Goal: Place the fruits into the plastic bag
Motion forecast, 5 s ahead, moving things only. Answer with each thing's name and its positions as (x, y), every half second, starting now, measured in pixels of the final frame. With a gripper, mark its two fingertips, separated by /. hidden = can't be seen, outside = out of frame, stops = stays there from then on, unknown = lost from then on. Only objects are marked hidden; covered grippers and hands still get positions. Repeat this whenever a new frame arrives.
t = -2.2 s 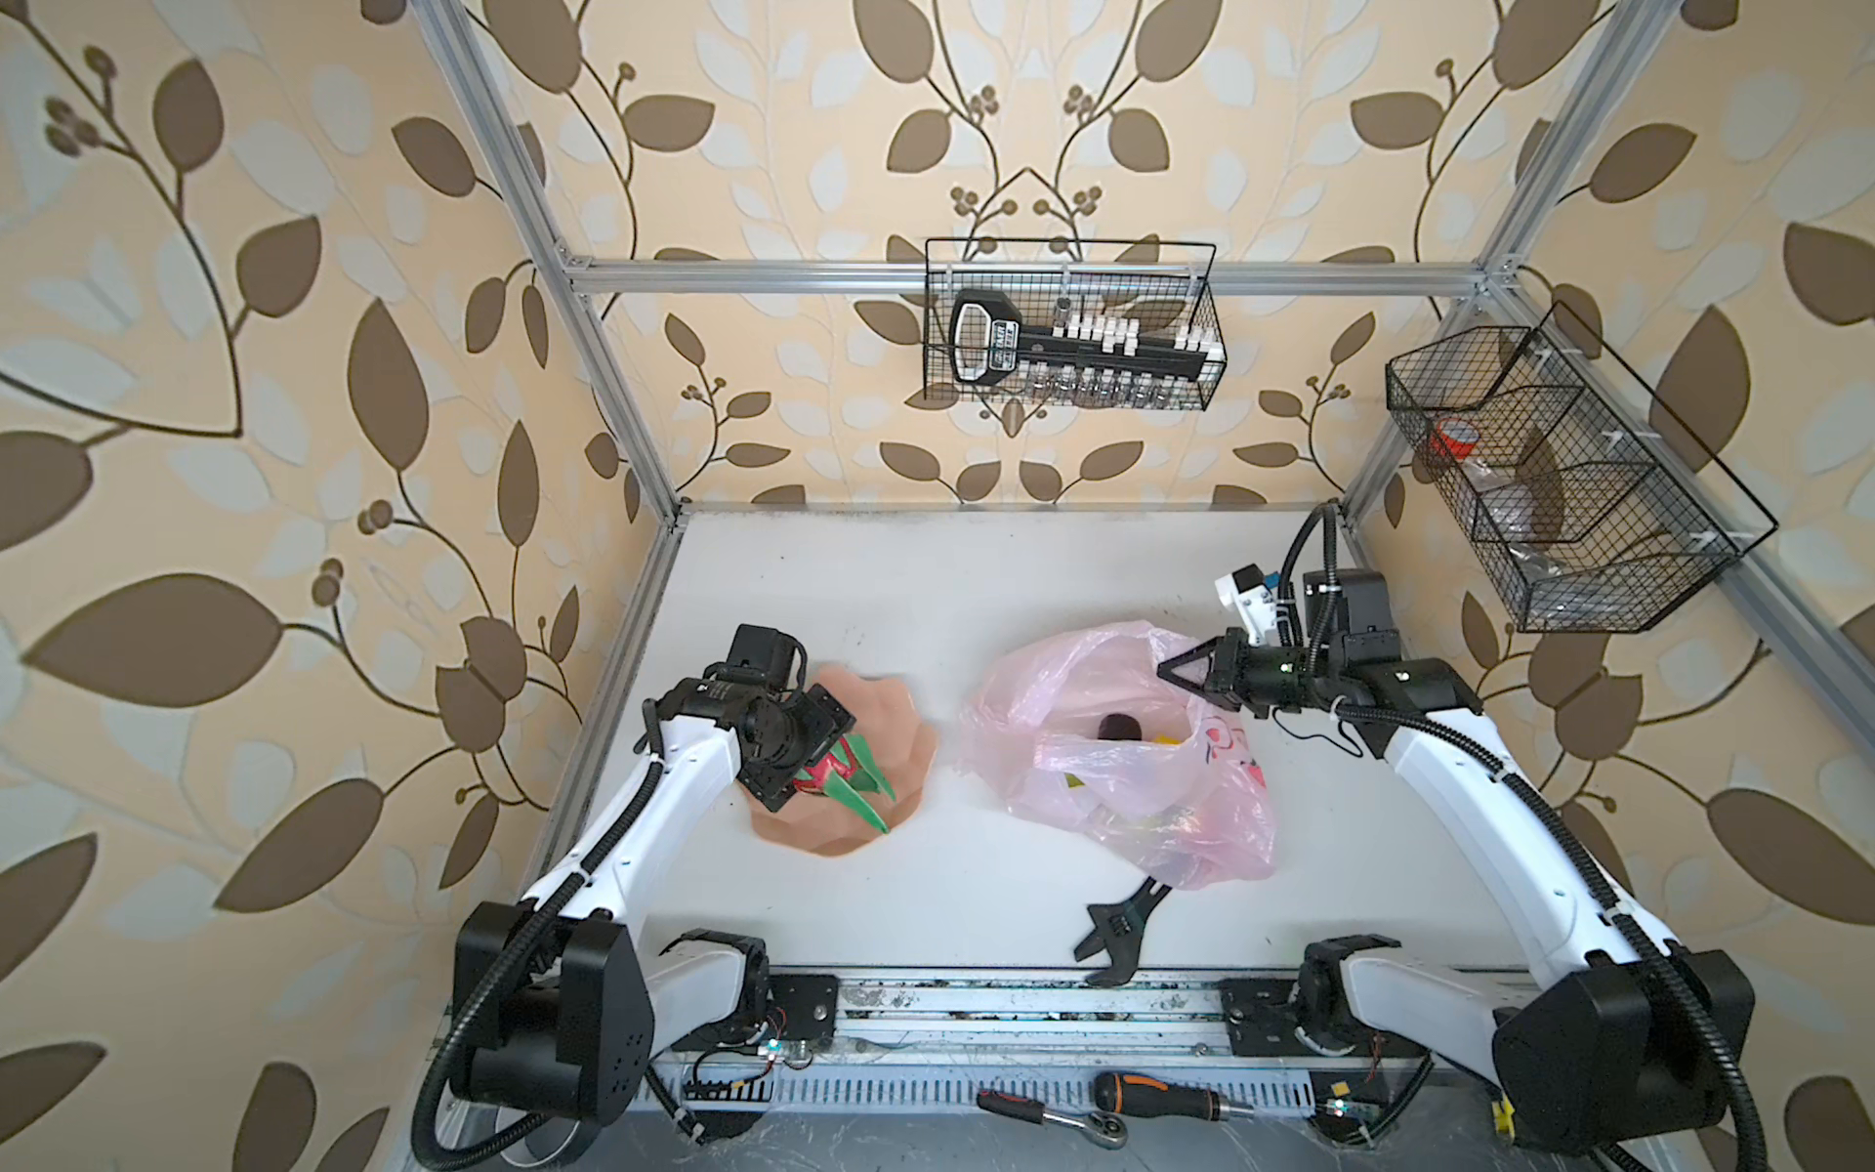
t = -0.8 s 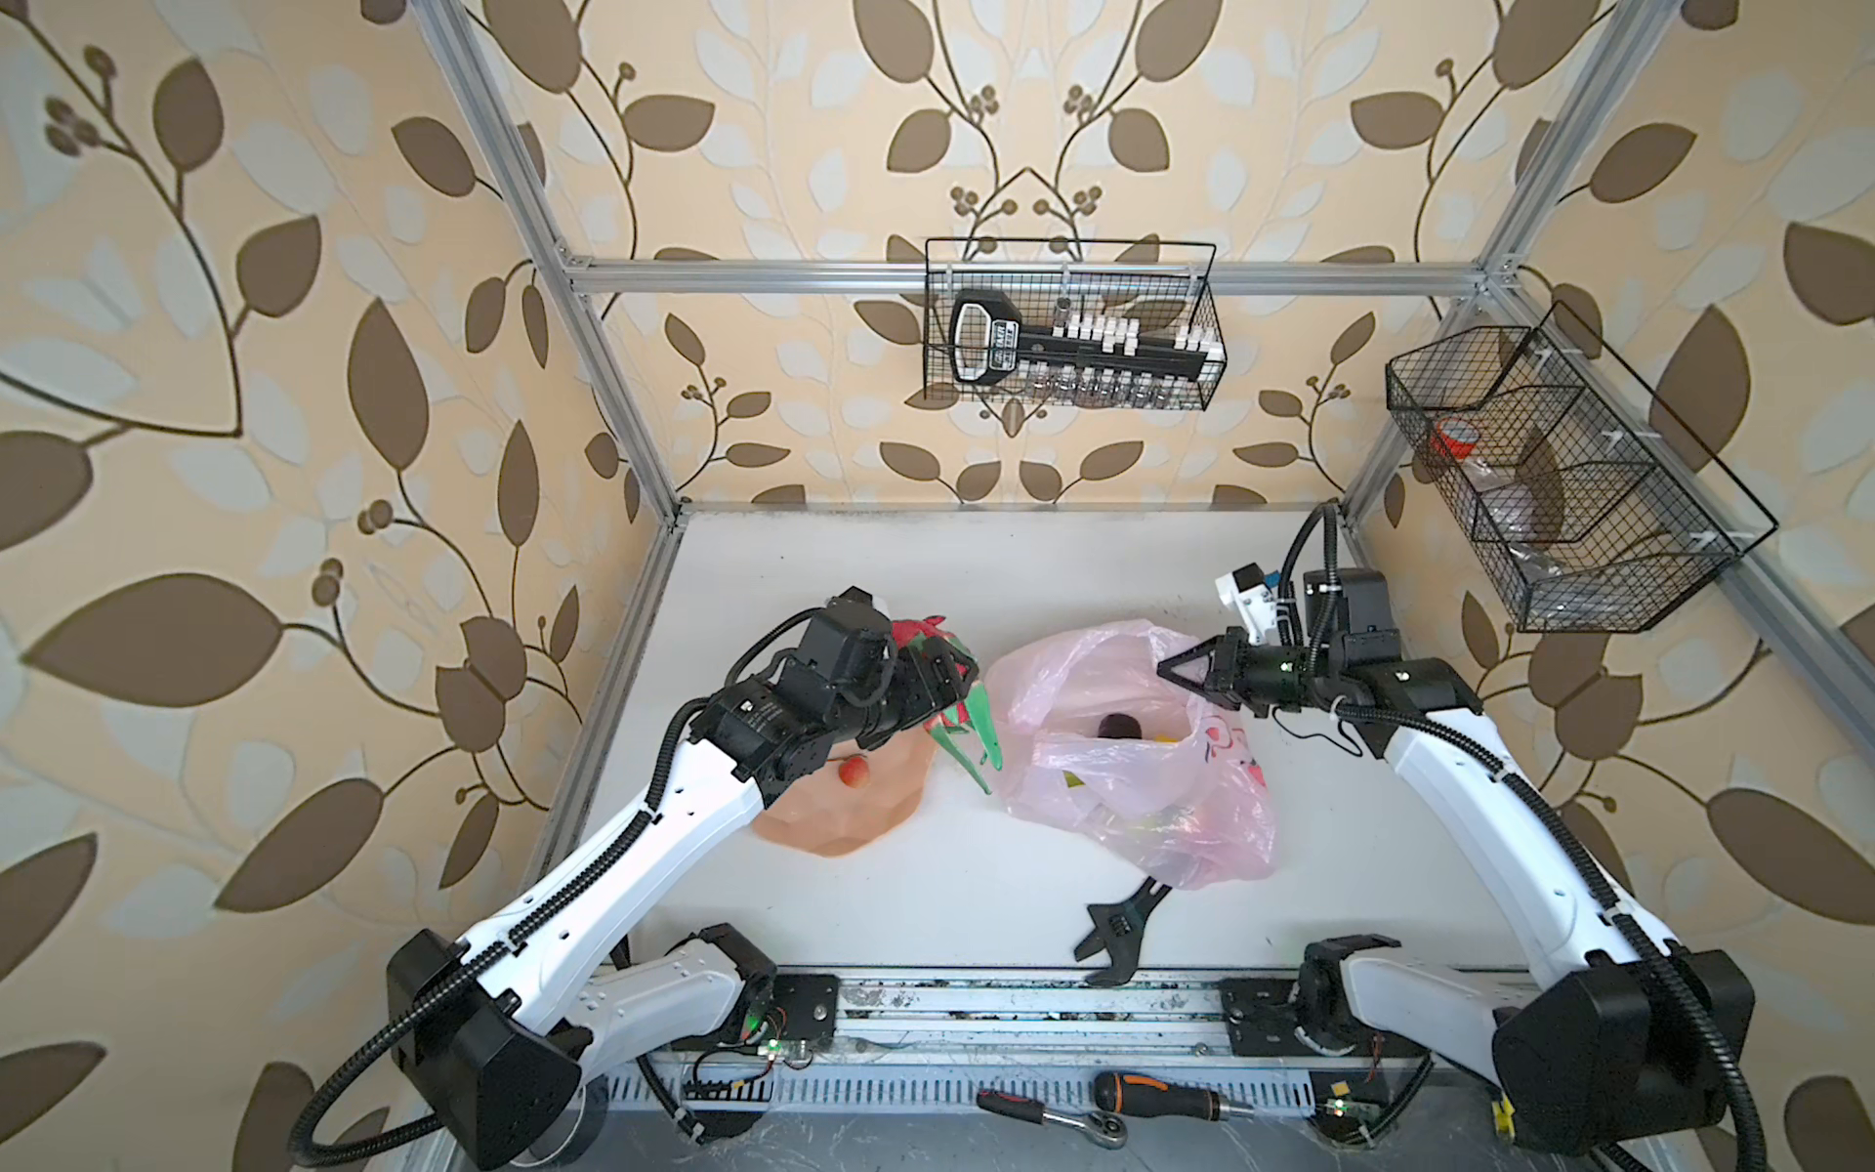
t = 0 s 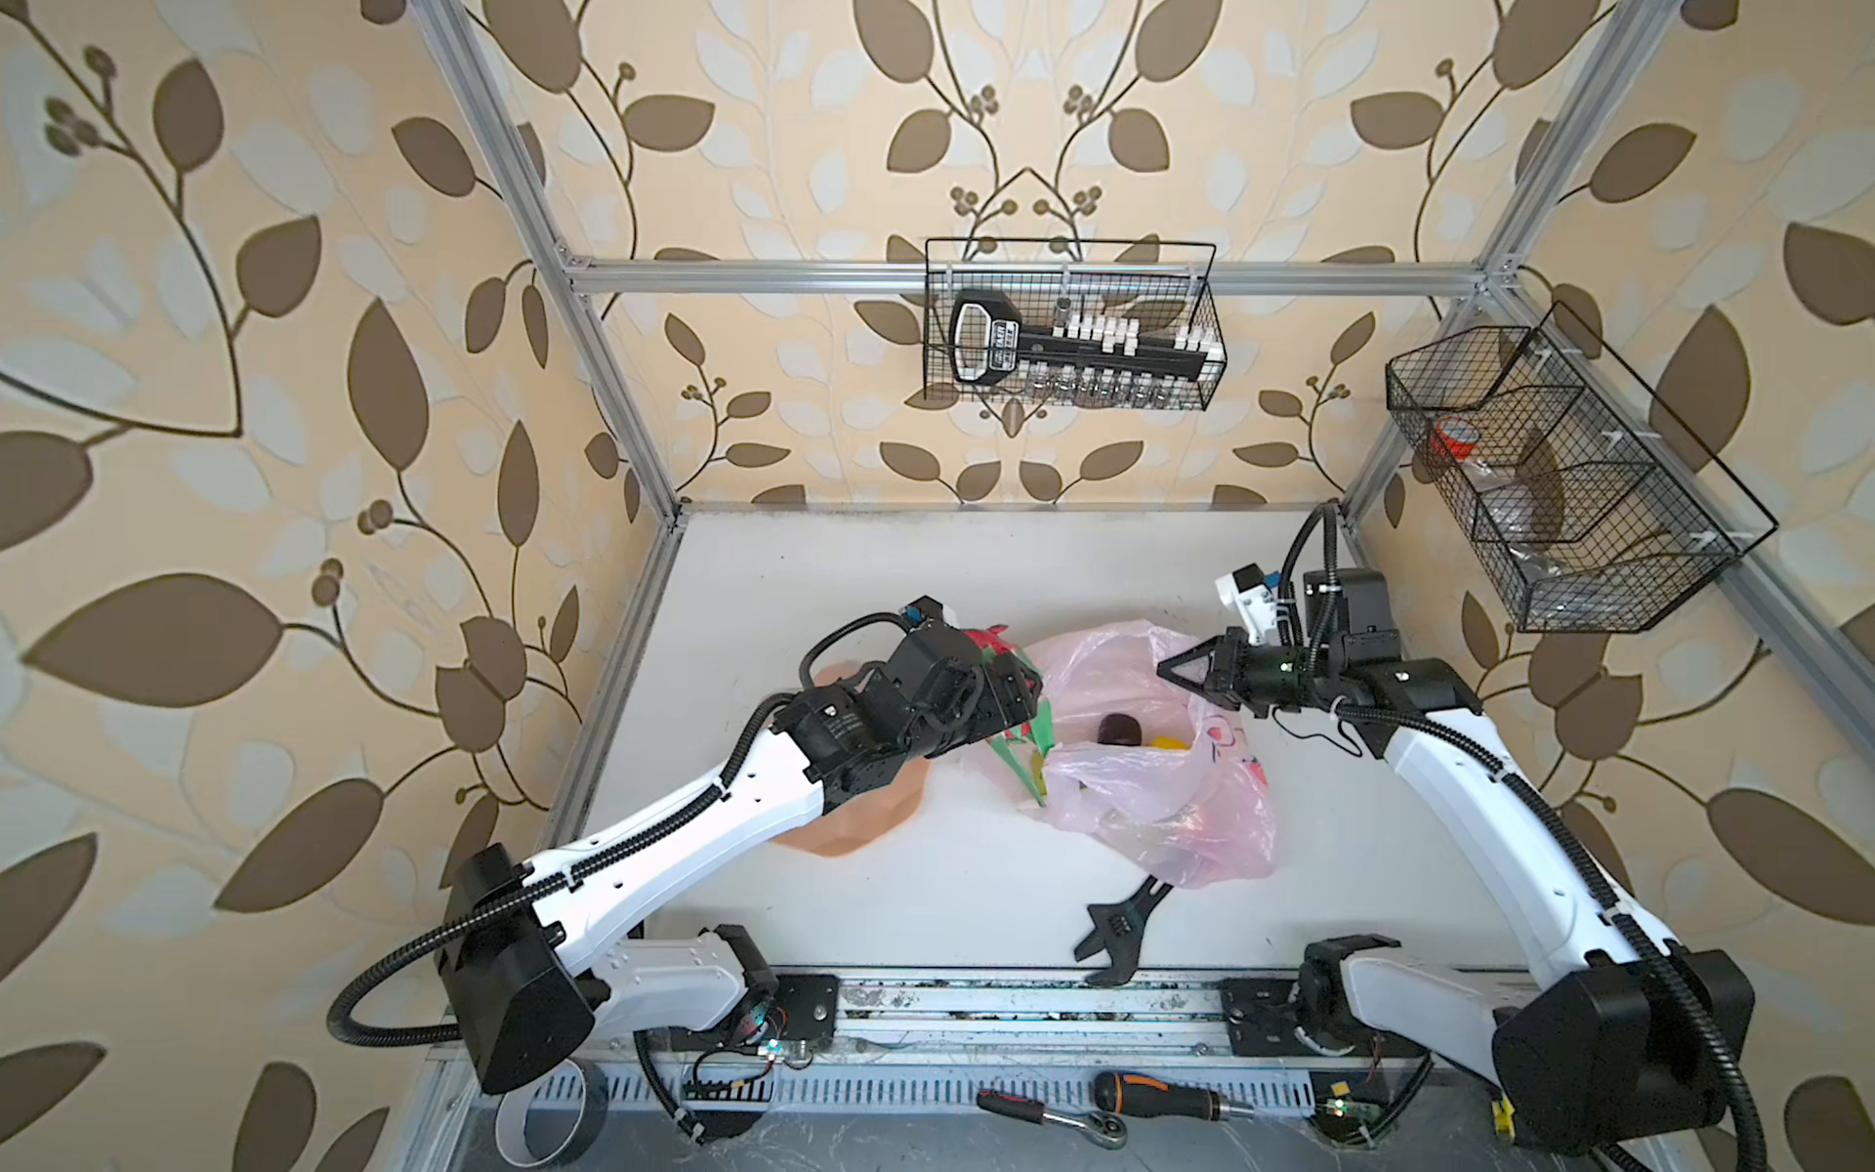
red and green dragon fruit: (1005, 697) (1055, 743) (1096, 768) (1109, 752) (1105, 722) (1092, 711) (1081, 691) (1121, 702) (1143, 718) hidden hidden
robot's left gripper: (975, 709)/(1037, 682) (1022, 752)/(1088, 738) (1066, 773)/(1134, 772) (1083, 737)/(1149, 734) (1083, 715)/(1146, 707) (1054, 718)/(1117, 705) (1040, 676)/(1100, 655) (1088, 704)/(1147, 678) (1117, 723)/(1177, 698) (1129, 756)/(1194, 741) (1129, 763)/(1195, 746)

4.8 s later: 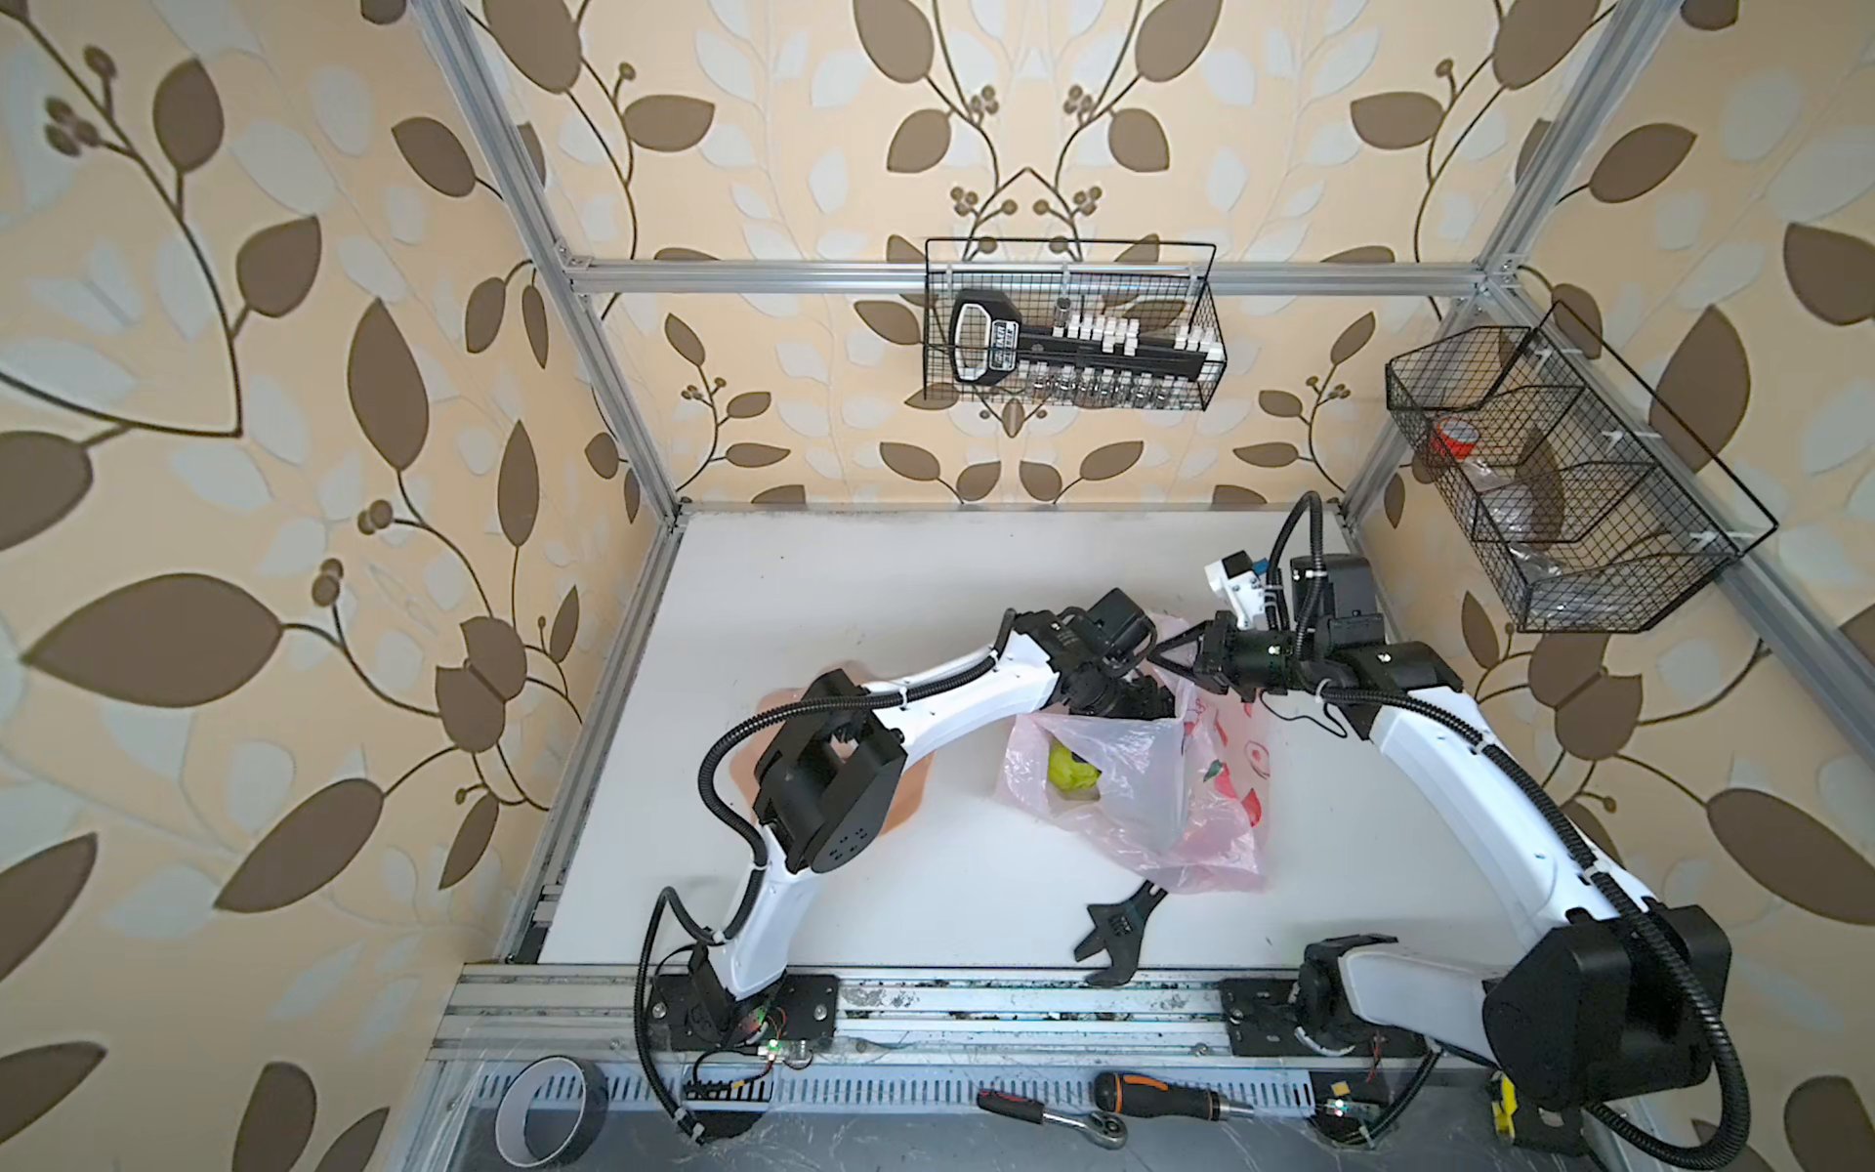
robot's left gripper: (1126, 760)/(1191, 745) (1135, 758)/(1207, 738) (1122, 762)/(1195, 741) (1073, 713)/(1150, 694) (932, 682)/(1009, 658) (834, 738)/(906, 709) (826, 782)/(884, 744) (840, 783)/(883, 751) (846, 785)/(876, 763) (847, 784)/(871, 768) (846, 761)/(869, 747)

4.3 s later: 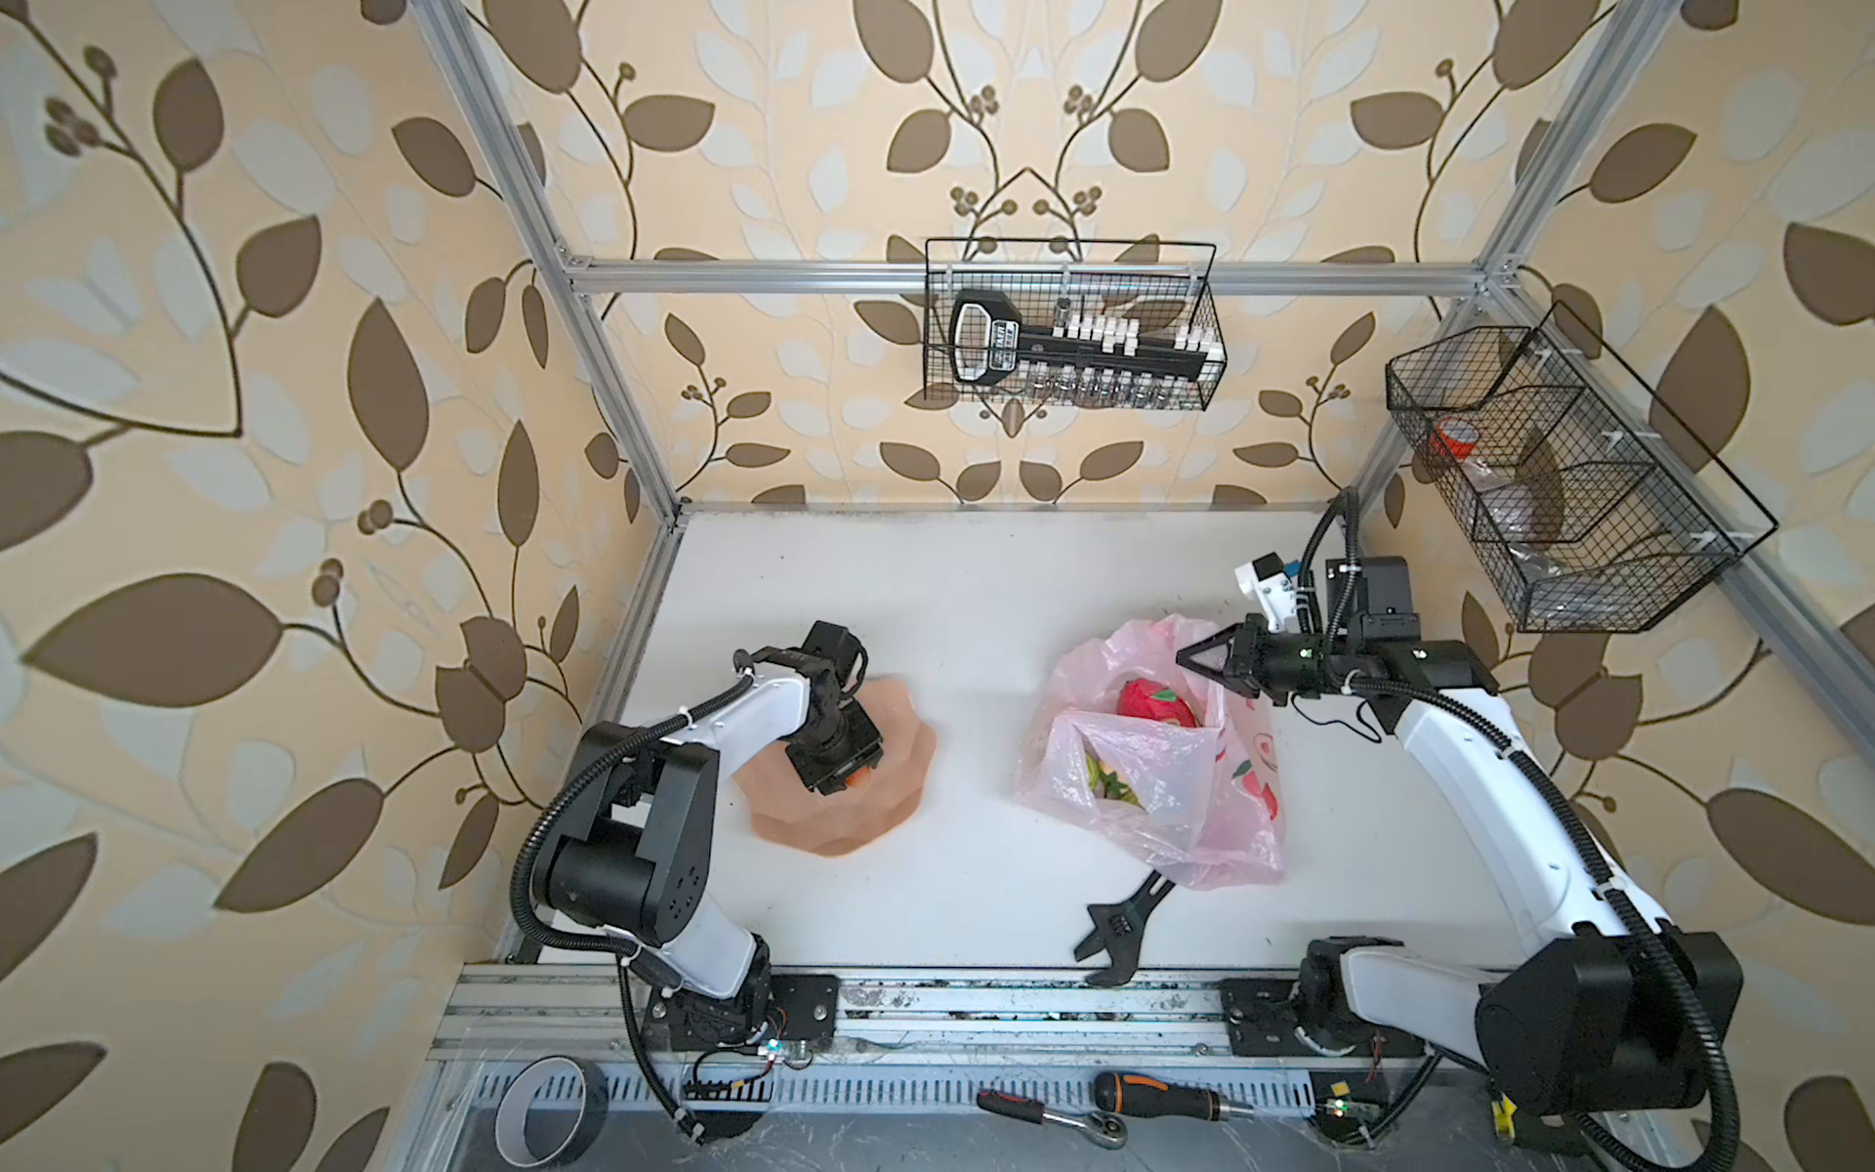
small red fruit: (853, 771) hidden hidden hidden hidden (1034, 683) hidden hidden hidden hidden (1141, 797)
green round fruit: (1102, 776) (1102, 776) (1102, 776) (1102, 776) (1102, 776) (1102, 776) (1099, 776) (1069, 771) stops
robot's left gripper: (846, 784)/(873, 766) (847, 783)/(870, 768) (851, 716)/(874, 702) (870, 665)/(893, 650) (921, 653)/(941, 638) (1026, 683)/(1045, 668) (1095, 727)/(1116, 715) (1144, 764)/(1169, 755) (1159, 785)/(1187, 779) (1141, 796)/(1208, 788) (1107, 772)/(1182, 760)

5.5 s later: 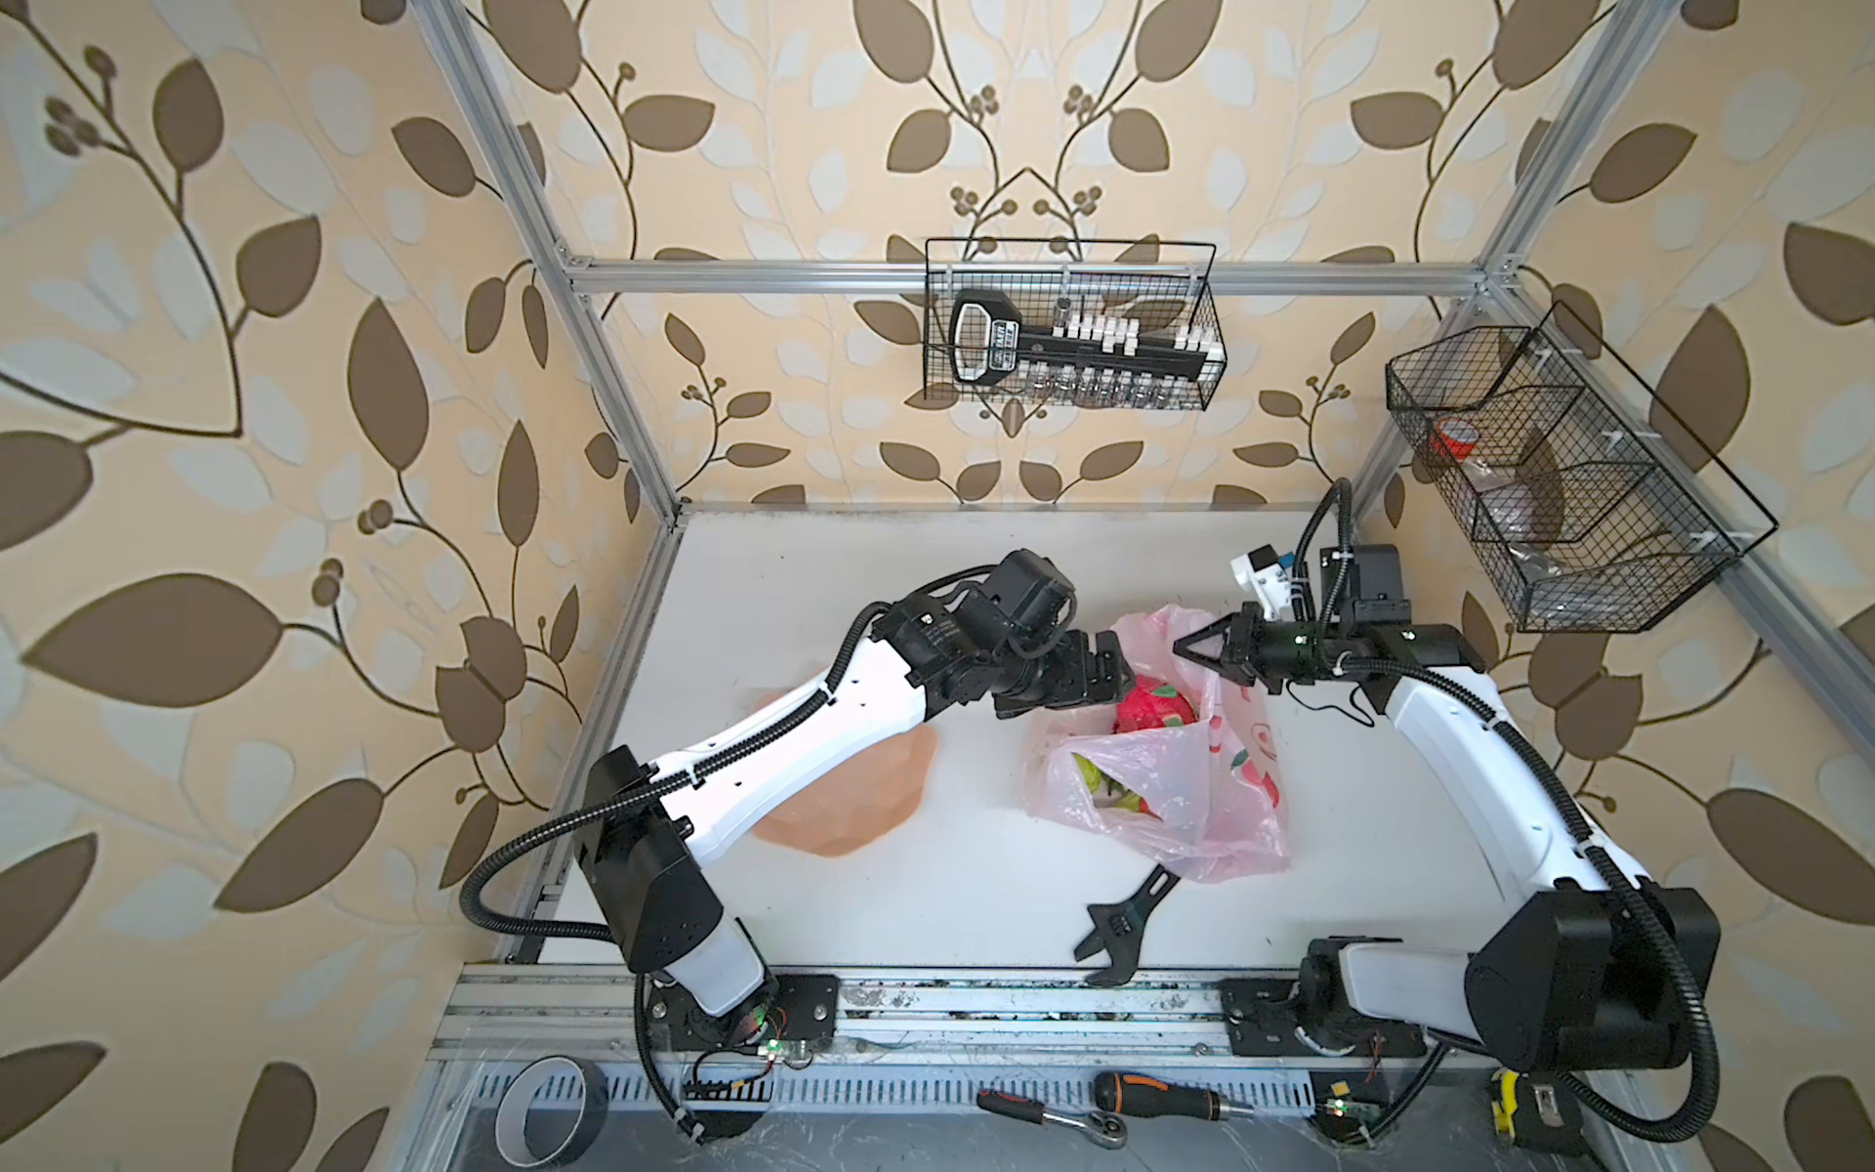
robot's left gripper: (1054, 693)/(1131, 681) (1066, 664)/(1137, 691) (1042, 673)/(1108, 701) (1042, 687)/(1107, 710) (1029, 655)/(1090, 672) (1038, 639)/(1052, 643) (1057, 604)/(1070, 607) (1021, 664)/(1057, 668) (1002, 751)/(1024, 751) (1020, 777)/(1041, 779) (1034, 793)/(1052, 796)
robot's right gripper: (1176, 646)/(1177, 647) (1177, 648)/(1179, 649) (1182, 644)/(1183, 646) (1183, 646)/(1184, 647) (1183, 646)/(1184, 647) (1186, 640)/(1188, 642) (1189, 594)/(1212, 611) (1140, 660)/(1174, 682) (1046, 737)/(1088, 778) (1056, 754)/(1094, 805) (1063, 767)/(1098, 820)

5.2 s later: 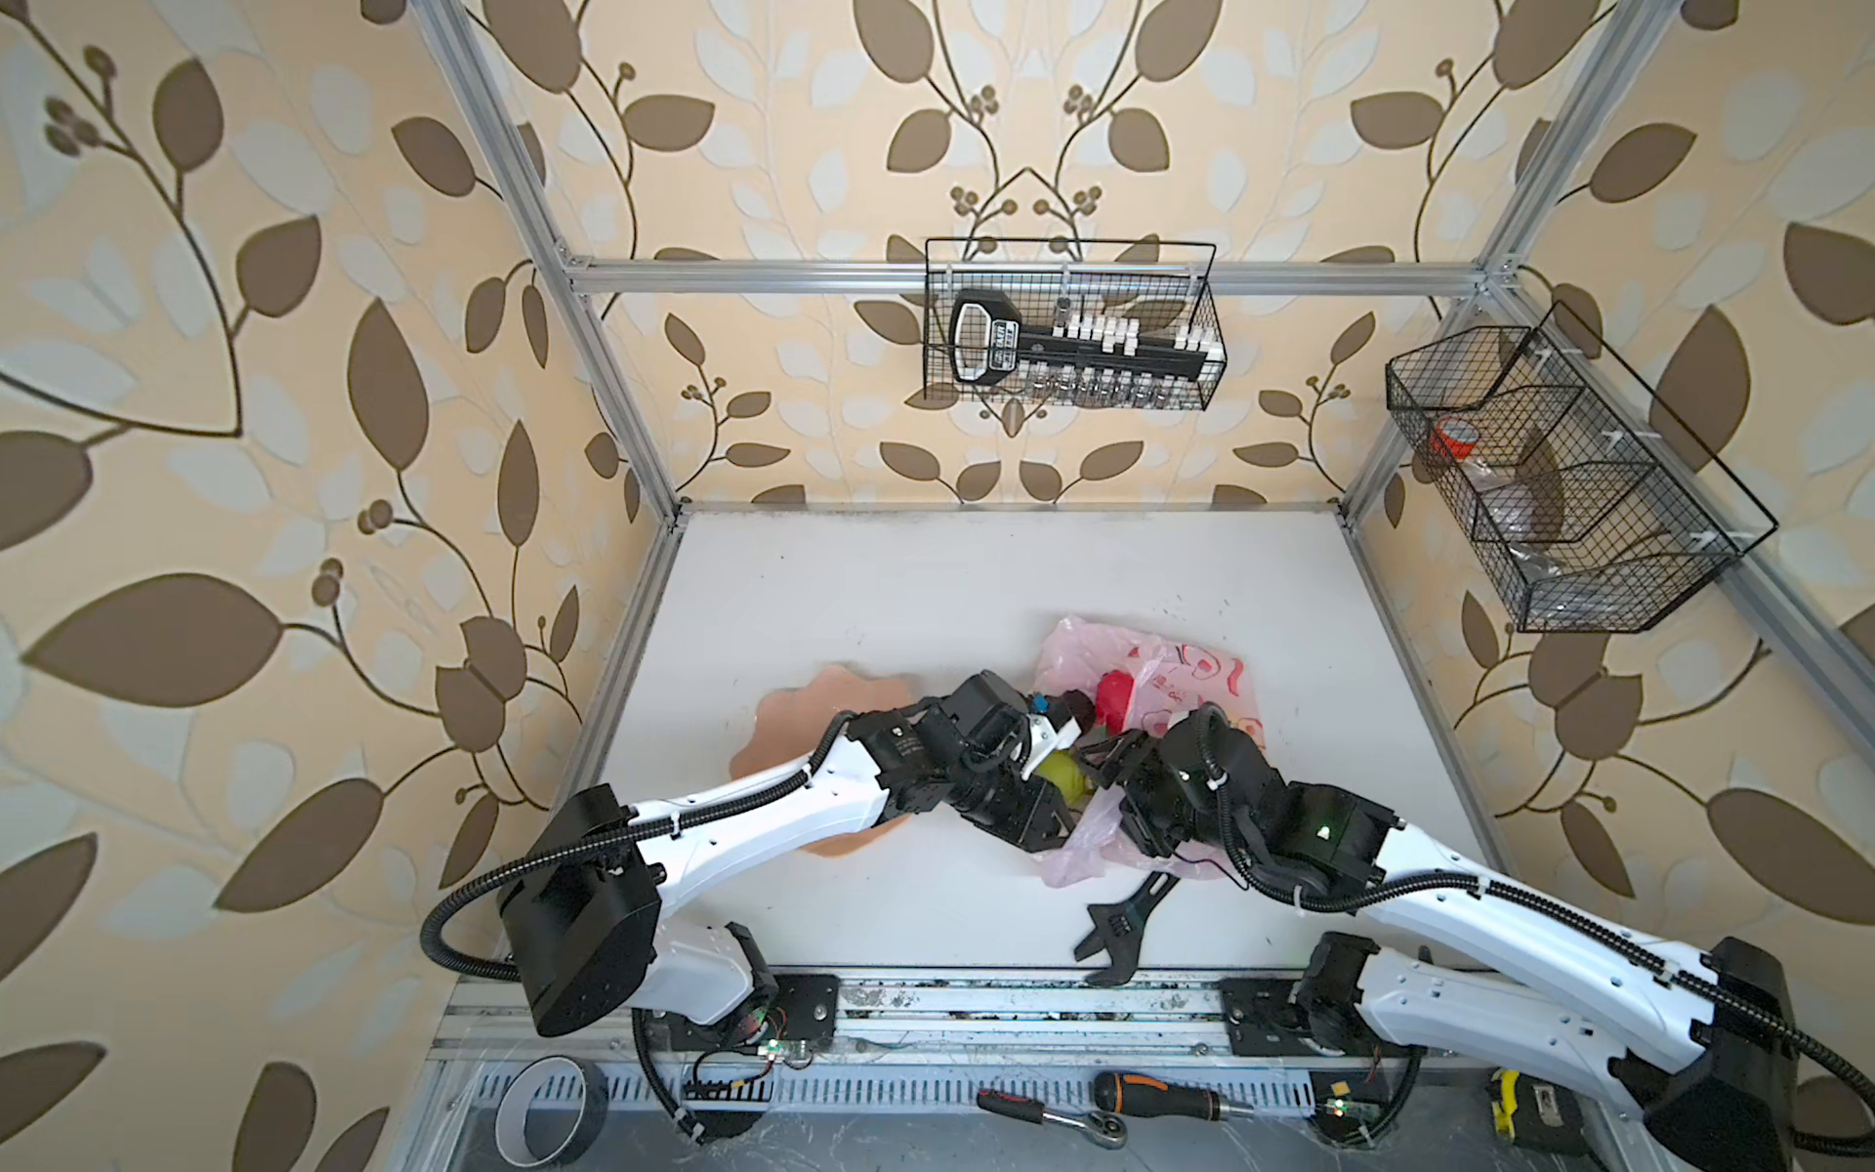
pink plastic bag: (1145, 750) (1145, 741) (1143, 741) (1143, 741) (1143, 741) (1148, 738) (1154, 735) (1138, 715) (1127, 687) (1127, 656) (1112, 654)
red and green dragon fruit: (1128, 706) (1128, 712) (1128, 712) (1130, 712) (1131, 711) (1137, 709) (1143, 706) (1128, 697) (1111, 670) (1102, 636) (1092, 639)
dark purple round fruit: (1072, 712) (1072, 712) (1072, 712) (1074, 710) (1077, 707) (1087, 697) (1093, 694) (1074, 669) (1062, 643) (1060, 627) hidden
green round fruit: (1063, 776) (1060, 779) (1060, 779) (1060, 776) (1061, 772) (1066, 765) (1069, 759) (1071, 744) (1076, 717) (1081, 689) hidden
yellow fruit: hidden (1225, 732) (1225, 732) (1225, 732) (1225, 732) (1228, 732) (1230, 732) (1196, 722) (1160, 701) (1139, 673) (1143, 662)
robot's left gripper: (1059, 829)/(1075, 836) (1021, 758)/(1069, 771) (1038, 746)/(1086, 730) (1051, 736)/(1091, 712) (1059, 706)/(1097, 683) (1071, 679)/(1104, 657) (1092, 659)/(1101, 654) (1086, 644)/(1087, 643) (1053, 576)/(1054, 575) (1060, 523)/(1061, 522) (1043, 484)/(1043, 483)
robot's right gripper: (1078, 757)/(1103, 800) (1133, 808)/(1135, 810) (1142, 810)/(1143, 813) (1136, 812)/(1137, 815) (1137, 813)/(1139, 815) (1136, 815)/(1137, 817) (1134, 815)/(1135, 817) (1152, 794)/(1153, 796) (1180, 733)/(1181, 735) (1201, 716)/(1203, 718) (1192, 698)/(1194, 699)

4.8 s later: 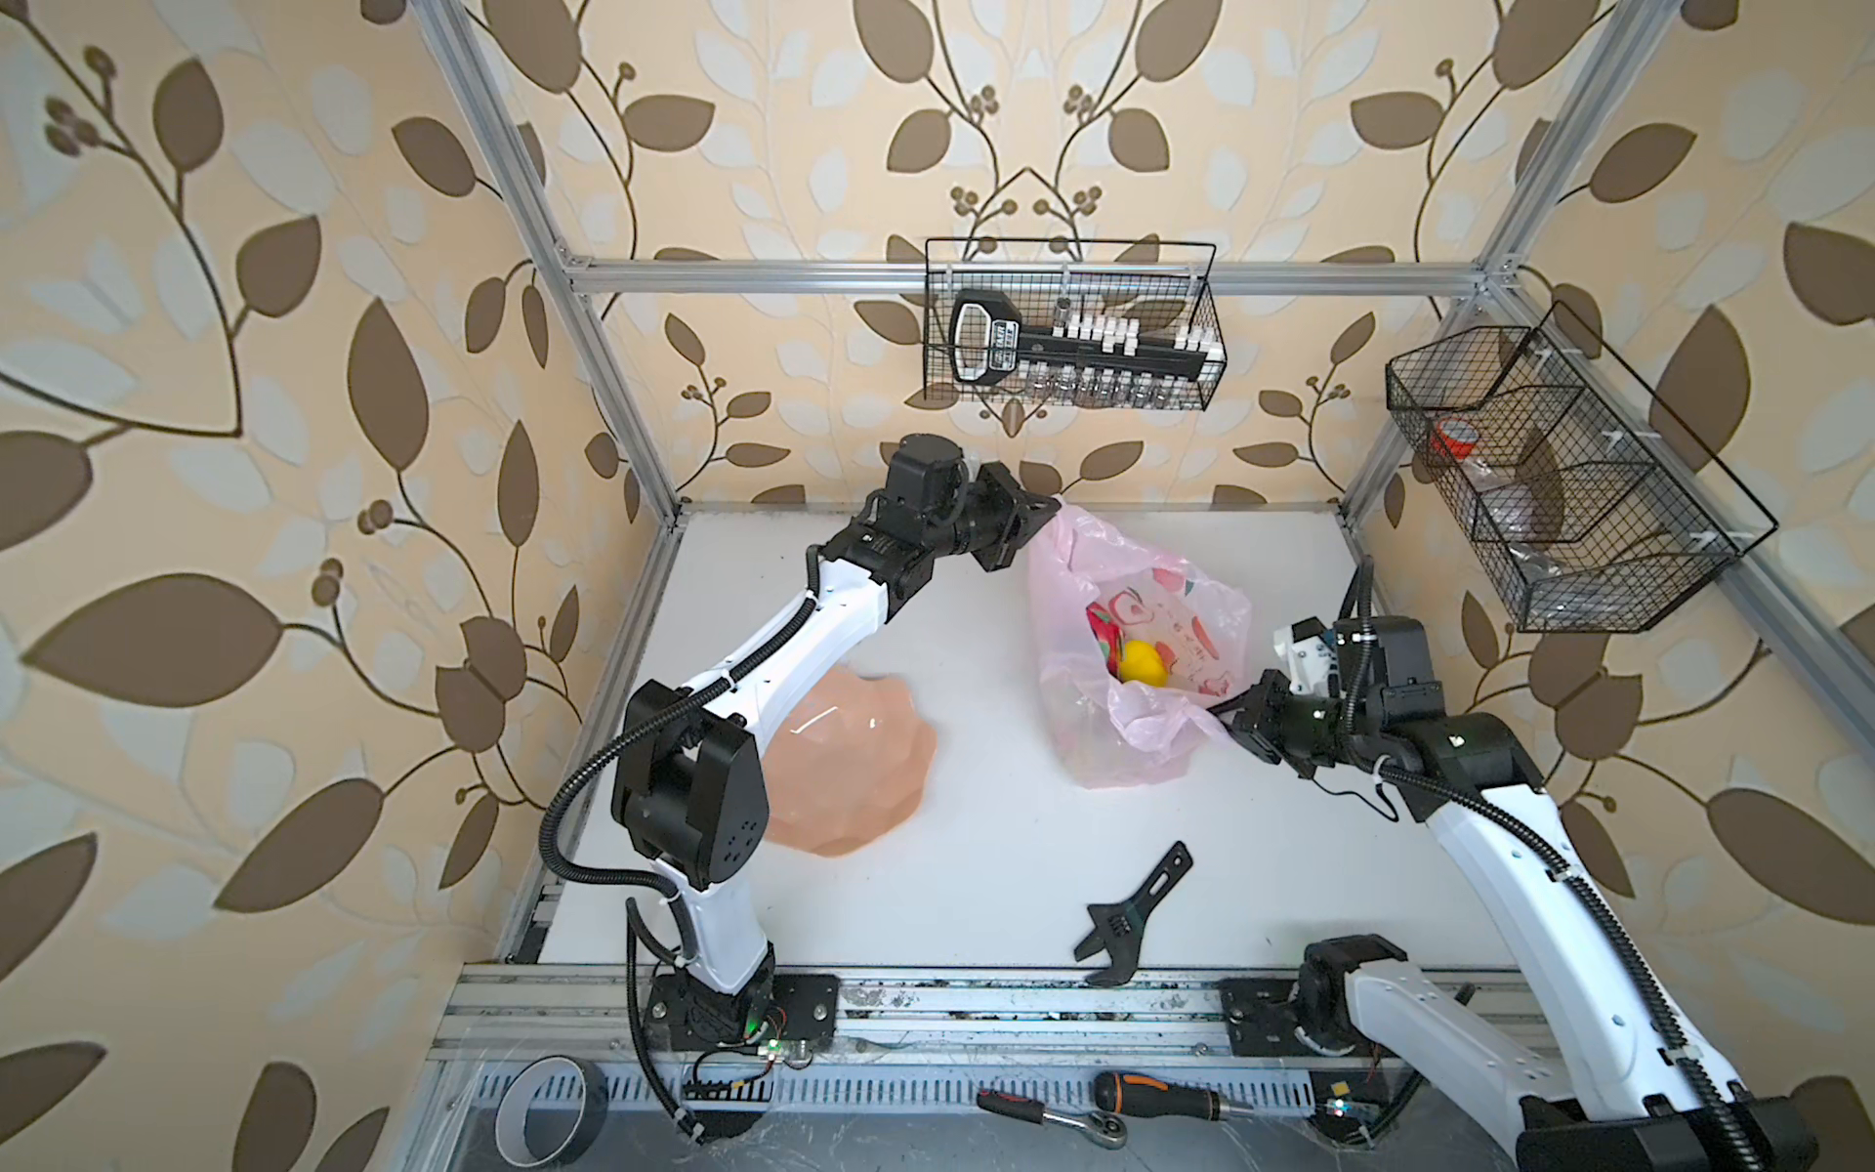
pink plastic bag: (1131, 648) (1084, 664) (1037, 680) (1041, 688) (1045, 695) (1049, 703) (1049, 699) (1035, 689) (1014, 678) (1022, 691) (1024, 691)
red and green dragon fruit: (1107, 633) (1069, 649) (1031, 665) (1033, 669) (1035, 673) (1037, 677) (1035, 675) stops
yellow fruit: (1143, 662) hidden hidden hidden hidden (1090, 694) (1090, 694) (1083, 694) stops
robot's left gripper: (1054, 501)/(1054, 500) (1028, 477)/(1030, 466) (982, 528)/(1009, 473) (974, 578)/(1038, 579) (963, 636)/(1006, 672) (969, 637)/(1007, 673) (980, 639)/(981, 640) (990, 548)/(992, 549) (973, 528)/(977, 529) (901, 528)/(981, 528) (771, 519)/(867, 509)
robot's right gripper: (1207, 715)/(1208, 717) (1115, 706)/(1117, 707) (1106, 709)/(1109, 709) (1105, 711)/(1108, 711) (1106, 718)/(1108, 719) (1110, 719)/(1112, 719) (1113, 718)/(1115, 719) (1090, 727)/(1091, 727) (1074, 734)/(1076, 734) (1132, 693)/(1183, 708) (1217, 657)/(1285, 676)

